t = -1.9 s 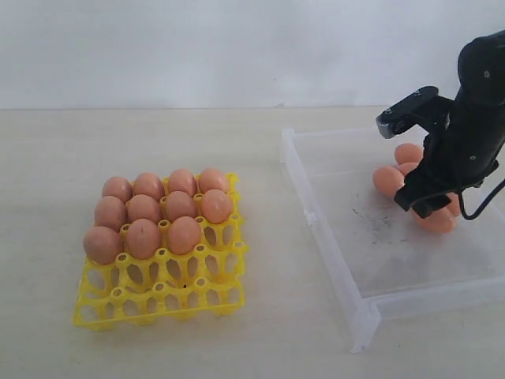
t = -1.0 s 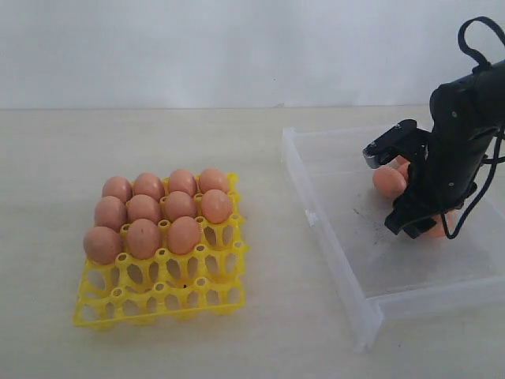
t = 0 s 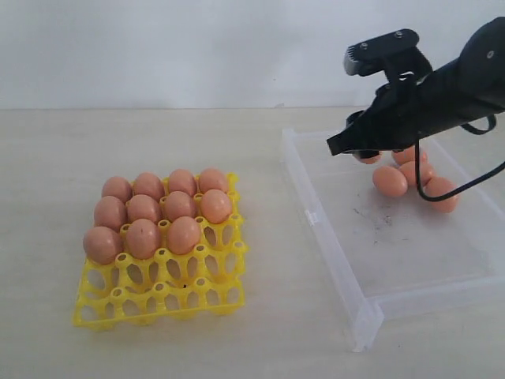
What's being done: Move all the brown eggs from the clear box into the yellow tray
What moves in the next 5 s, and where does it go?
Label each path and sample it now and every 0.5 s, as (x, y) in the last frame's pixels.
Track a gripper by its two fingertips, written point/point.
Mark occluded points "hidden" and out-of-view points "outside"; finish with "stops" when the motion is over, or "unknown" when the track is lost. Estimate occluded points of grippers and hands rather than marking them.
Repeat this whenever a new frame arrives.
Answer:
brown egg: (367, 151) (246, 123) (203, 124) (214, 162) (226, 200) (212, 215) (210, 225) (219, 230) stops
robot's right gripper: (343, 144)/(369, 134) (228, 135)/(255, 118) (136, 72)/(173, 57) (166, 151)/(197, 129) (200, 211)/(222, 192) (189, 232)/(209, 210) (189, 234)/(211, 209) (198, 179)/(232, 155) (246, 174)/(278, 152) (292, 169)/(292, 169) (329, 189)/(329, 189)

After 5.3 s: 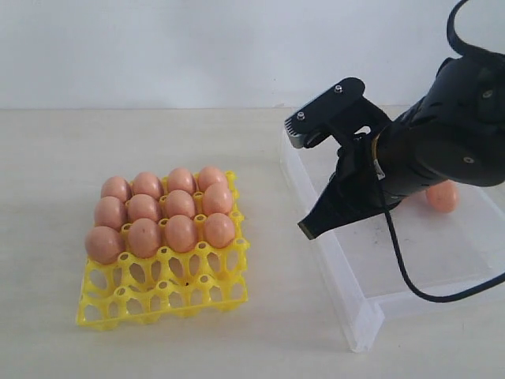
brown egg: (441, 194) hidden hidden (441, 194) (441, 195) (438, 197) (433, 189) (425, 175) hidden (159, 172) (117, 222)
robot's right gripper: (341, 197)/(341, 197) (378, 227)/(378, 227) (428, 239)/(428, 239) (465, 166)/(465, 166) (424, 198)/(468, 185) (415, 200)/(448, 188) (415, 203)/(442, 194) (404, 176)/(432, 168) (312, 138)/(340, 129) (151, 155)/(182, 134) (83, 252)/(104, 221)

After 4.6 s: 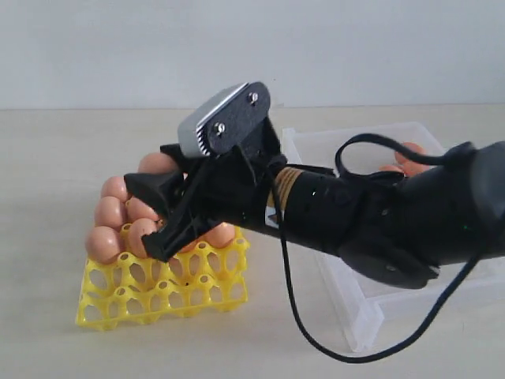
brown egg: (159, 172) (106, 235) (93, 249) (91, 250) (93, 251) (98, 253) (92, 257) (91, 267) stops
robot's right gripper: (134, 176)/(165, 152) (76, 256)/(97, 225) (65, 265)/(86, 238) (64, 264)/(86, 239) (69, 264)/(90, 239) (80, 265)/(102, 240) (70, 269)/(91, 243) (76, 269)/(100, 239) (78, 266)/(104, 237) stops

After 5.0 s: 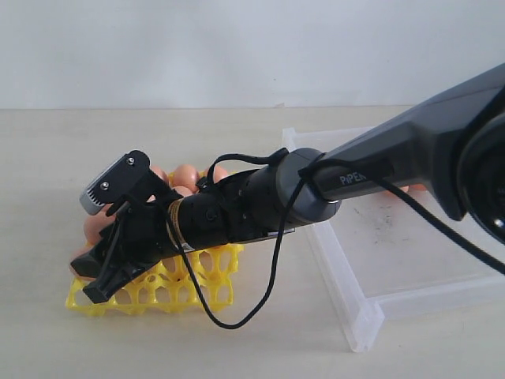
robot's right gripper: (79, 265)/(105, 236) (91, 226)/(103, 215) (114, 241)/(114, 241) (120, 270)/(120, 270) (111, 251)/(111, 251) (112, 250)/(112, 250) (115, 255)/(115, 255) (114, 267)/(114, 267) (113, 266)/(113, 266) (114, 265)/(114, 265) (110, 260)/(110, 260)

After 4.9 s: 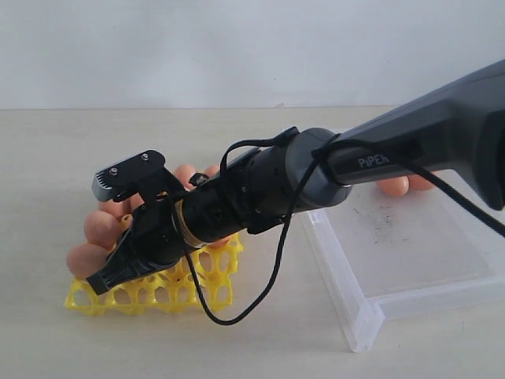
brown egg: (392, 180) hidden hidden (392, 180) (392, 180) (392, 180) (397, 182) (385, 174) (315, 176) (232, 181) (148, 186)
brown egg: (419, 175) hidden hidden (419, 175) (419, 175) (419, 175) (427, 179) stops
robot's right gripper: (113, 263)/(113, 263) (98, 239)/(98, 239) (183, 211)/(183, 211) (364, 139)/(364, 139) (432, 159)/(433, 159) (382, 170)/(415, 152) (376, 191)/(405, 172) (378, 189)/(404, 178) (339, 179)/(366, 171) (264, 153)/(292, 139) (124, 180)/(156, 155)

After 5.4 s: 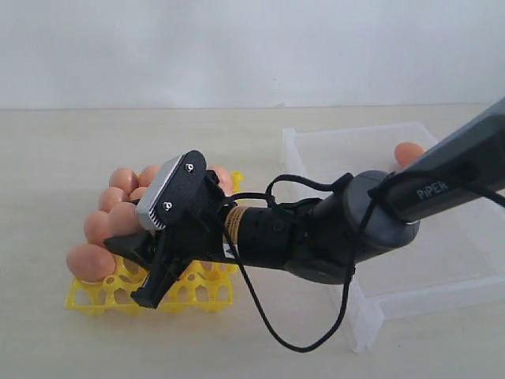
brown egg: (91, 262) (89, 262) (89, 263) (90, 263) (90, 263) (90, 263) (91, 263) (93, 259) (97, 251) stops
brown egg: (128, 221) (118, 257) (119, 260) (119, 260) (120, 259) (122, 258) (125, 256) (129, 252) (134, 249) stops
robot's right gripper: (111, 242)/(133, 210) (107, 281)/(119, 243) (108, 285)/(120, 249) (108, 285)/(120, 249) (109, 284)/(121, 249) (109, 281)/(122, 246) (113, 279)/(128, 246) (116, 274)/(133, 240) (115, 263)/(139, 223) (144, 192)/(165, 172) (350, 144)/(350, 144)

